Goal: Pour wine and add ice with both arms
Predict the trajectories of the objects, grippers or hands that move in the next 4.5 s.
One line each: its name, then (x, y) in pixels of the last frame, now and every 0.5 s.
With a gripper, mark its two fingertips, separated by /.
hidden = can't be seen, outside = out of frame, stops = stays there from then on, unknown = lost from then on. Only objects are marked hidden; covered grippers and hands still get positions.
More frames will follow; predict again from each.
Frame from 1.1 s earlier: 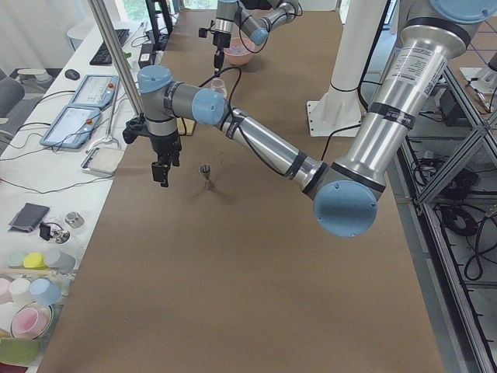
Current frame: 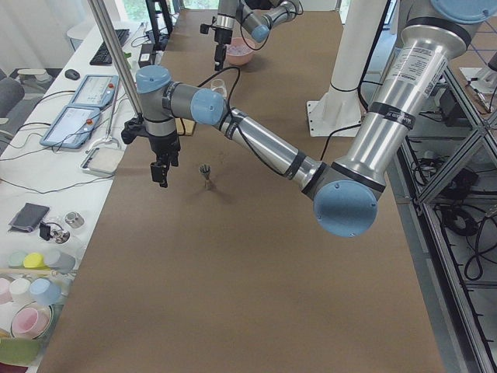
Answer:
robot's left gripper: (164, 186)/(175, 167) (157, 188)/(172, 168) (164, 223)/(180, 202) (171, 243)/(184, 219) (179, 262)/(190, 236) (188, 272)/(197, 245) (194, 277)/(202, 249) (200, 284)/(205, 254) (203, 286)/(207, 256) (204, 285)/(208, 255)
robot's right gripper: (214, 74)/(218, 72) (214, 52)/(216, 48) (220, 28)/(219, 20) (230, 9)/(229, 1) (240, 6)/outside (244, 6)/outside stops

